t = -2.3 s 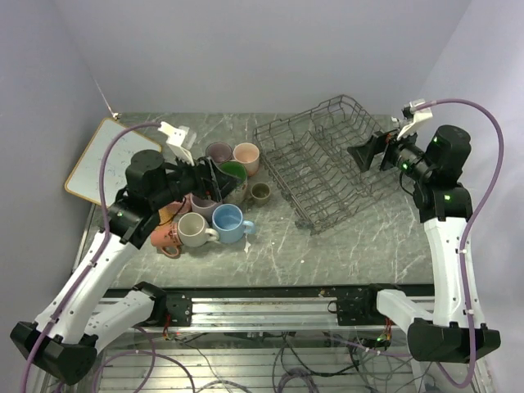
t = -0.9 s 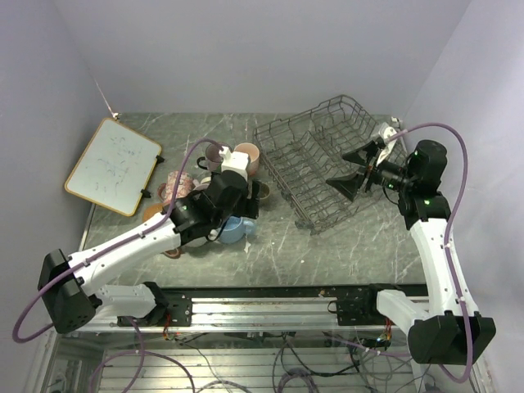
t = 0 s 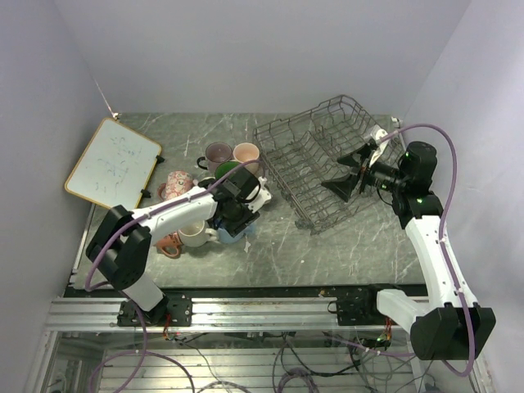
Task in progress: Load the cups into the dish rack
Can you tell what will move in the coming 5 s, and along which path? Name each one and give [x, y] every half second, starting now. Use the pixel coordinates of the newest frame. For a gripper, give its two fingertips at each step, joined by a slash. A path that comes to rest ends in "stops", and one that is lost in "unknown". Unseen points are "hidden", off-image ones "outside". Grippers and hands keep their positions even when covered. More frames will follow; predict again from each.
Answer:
light blue mug: [230, 223] [234, 222] [243, 219] [252, 216] [252, 198] [265, 172] [275, 167] [281, 168] [287, 172] [293, 175] [310, 167]
robot's left gripper: [230, 224]/[238, 235] [233, 228]/[239, 236] [236, 234]/[236, 234] [250, 220]/[251, 221] [255, 214]/[255, 215] [271, 189]/[271, 190] [283, 185]/[283, 186] [285, 187]/[285, 188] [290, 192]/[290, 192] [290, 193]/[292, 201] [278, 191]/[288, 211]
robot's right gripper: [322, 182]/[336, 159] [321, 181]/[335, 160] [320, 183]/[333, 161] [319, 187]/[330, 164] [317, 194]/[313, 175] [303, 198]/[298, 199] [298, 197]/[293, 205] [296, 190]/[292, 200] [294, 191]/[293, 194] [298, 196]/[297, 199] [314, 185]/[312, 187]

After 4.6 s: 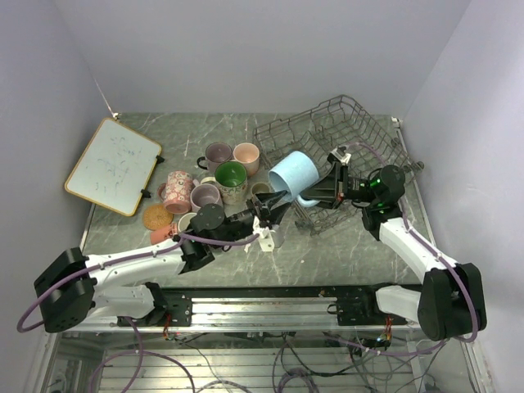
light blue mug: [294, 176] [315, 165] [338, 131] [355, 113] [360, 116] [353, 120] [349, 122] stops
robot's left gripper: [288, 192]/[291, 204] [275, 190]/[285, 210] [225, 148]/[246, 160] [201, 171]/[224, 184] [197, 171]/[221, 183] stops
robot's right gripper: [301, 194]/[300, 196] [318, 181]/[316, 184] [334, 149]/[334, 150] [352, 122]/[355, 122] [358, 131]/[361, 131] [351, 135]/[355, 135] [349, 136]/[353, 136] [350, 125]/[358, 124] [348, 127]/[360, 124] [353, 129]/[361, 128] [365, 119]/[370, 118]

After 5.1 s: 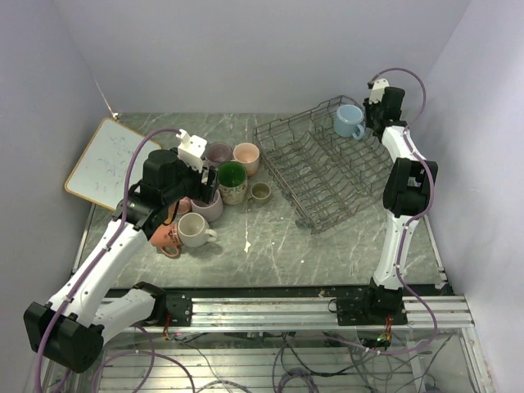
robot's left gripper: [194, 171]/[218, 183] [194, 171]/[218, 183] [194, 171]/[218, 183] [194, 171]/[218, 183] [194, 171]/[218, 183] [194, 171]/[218, 183] [193, 171]/[218, 183] [198, 172]/[222, 184] [215, 185]/[233, 188] [205, 193]/[227, 194] [206, 196]/[227, 202]
robot's right gripper: [366, 118]/[371, 117] [357, 128]/[361, 127] [357, 132]/[358, 132] [361, 132]/[362, 132] [353, 143]/[354, 143] [347, 156]/[348, 155] [335, 159]/[335, 158] [336, 149]/[339, 147] [317, 180]/[324, 165] [316, 196]/[321, 175] [316, 197]/[321, 176]

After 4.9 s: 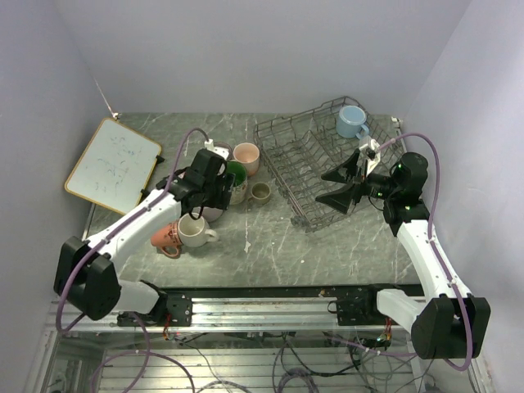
pale pink textured mug: [207, 203] [207, 203] [208, 204] [208, 204] [209, 205] [211, 203] [221, 204] [240, 196] [252, 176] [257, 157] [261, 138]
robot's left gripper: [206, 196]/[227, 202] [213, 204]/[225, 209] [217, 206]/[224, 209] [217, 207]/[223, 209] [222, 209]/[223, 209] [222, 205]/[222, 205] [227, 207]/[227, 208] [247, 199]/[247, 199] [254, 167]/[254, 167] [244, 126]/[244, 126] [249, 127]/[248, 126]
robot's right gripper: [316, 197]/[321, 176] [316, 196]/[321, 176] [316, 196]/[321, 176] [316, 196]/[321, 176] [316, 196]/[321, 176] [316, 196]/[322, 175] [317, 196]/[322, 175] [318, 198]/[324, 175] [318, 197]/[323, 162] [300, 181]/[304, 145] [278, 165]/[279, 133]

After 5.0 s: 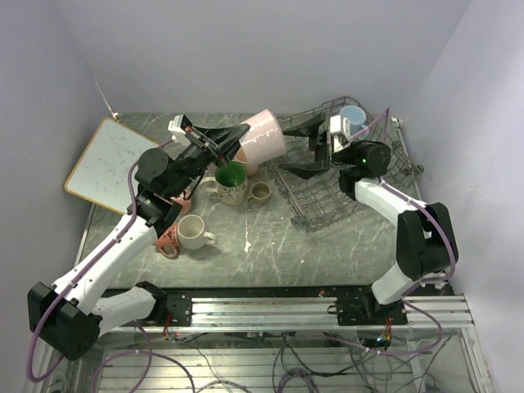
pale pink textured mug: [261, 138] [270, 140] [279, 143] [280, 144] [278, 146] [276, 146] [276, 143] [274, 142] [269, 142] [269, 139] [276, 135]
robot's left gripper: [249, 127]/[248, 126] [262, 134]/[261, 133] [266, 132]/[266, 131] [265, 129]/[264, 129] [264, 132]/[263, 131] [260, 132]/[260, 131] [260, 127]/[260, 127] [256, 124]/[256, 124] [255, 126]/[245, 117] [252, 131]/[234, 117] [236, 138]/[222, 124]
robot's right gripper: [278, 165]/[279, 133] [267, 165]/[264, 140] [267, 163]/[265, 147] [270, 159]/[269, 150] [271, 159]/[270, 152] [271, 157]/[270, 151] [272, 159]/[270, 144] [272, 155]/[272, 151] [271, 158]/[270, 153] [273, 158]/[272, 154] [279, 156]/[279, 152]

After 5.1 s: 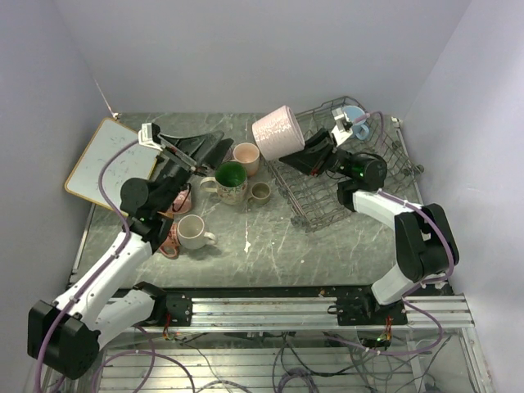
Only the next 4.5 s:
pale pink textured mug: [278, 134] [279, 140] [279, 144] [275, 147] [274, 150] [275, 150] [277, 149] [286, 145] [312, 137] [331, 134]
robot's left gripper: [231, 140]/[223, 133] [245, 153]/[244, 160] [264, 157]/[261, 165] [270, 159]/[270, 159] [270, 157]/[270, 157] [271, 157]/[271, 157] [271, 158]/[270, 158] [268, 156]/[260, 162] [245, 171]/[244, 174] [211, 175]/[226, 179]
robot's right gripper: [280, 156]/[280, 153] [285, 161]/[284, 157] [281, 165]/[280, 161] [279, 169]/[278, 164] [280, 179]/[278, 164] [273, 179]/[271, 166] [272, 174]/[271, 170] [282, 168]/[281, 164] [306, 160]/[307, 155] [324, 153]/[327, 150]

